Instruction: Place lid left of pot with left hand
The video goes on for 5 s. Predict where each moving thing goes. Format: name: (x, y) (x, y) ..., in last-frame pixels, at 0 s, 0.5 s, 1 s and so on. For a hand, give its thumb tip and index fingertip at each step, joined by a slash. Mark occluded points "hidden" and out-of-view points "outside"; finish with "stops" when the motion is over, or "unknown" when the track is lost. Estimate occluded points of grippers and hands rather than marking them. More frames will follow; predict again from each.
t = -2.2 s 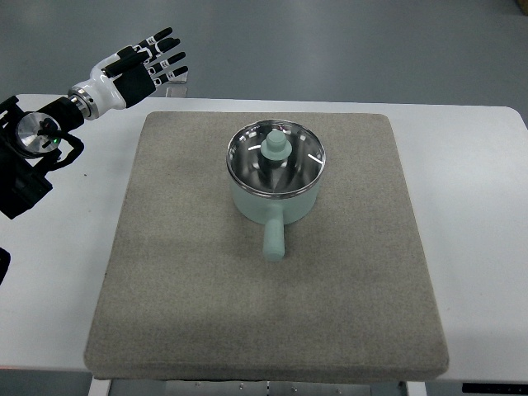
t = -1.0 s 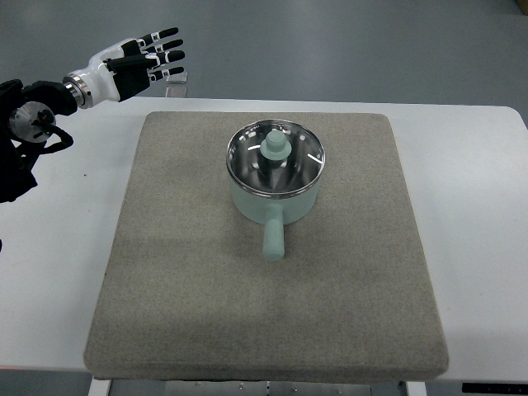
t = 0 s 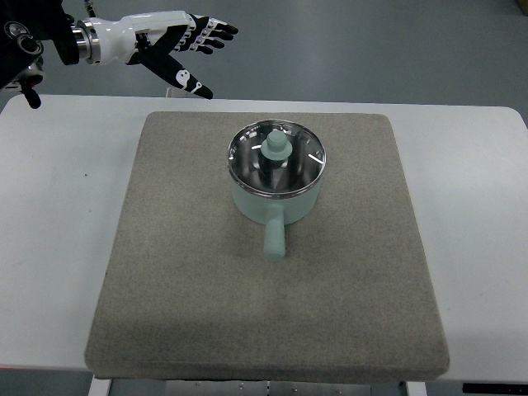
black and white robot hand: (211, 97)/(237, 31) (232, 132)/(283, 78) (253, 149)/(313, 107) (263, 154)/(324, 118) (261, 155)/(322, 120) (260, 154)/(312, 128) (261, 153)/(300, 136) (266, 151)/(295, 140) (269, 149)/(291, 142) (271, 148)/(289, 142) (272, 140)/(290, 134)

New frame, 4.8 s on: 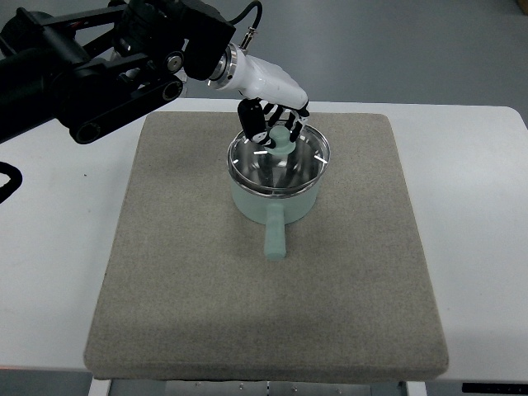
glass lid with mint green knob: (280, 153) (274, 136) (232, 150) (189, 165) (157, 177) (164, 175) (171, 173) stops
black and white robot hand: (274, 146)/(292, 140) (267, 126)/(286, 120) (226, 142)/(243, 135) (184, 158)/(200, 151) (151, 172)/(169, 160) (155, 172)/(187, 142) (158, 172)/(205, 123) (183, 137)/(196, 76) (177, 92)/(175, 44) (155, 74)/(156, 43) (136, 53)/(139, 35)

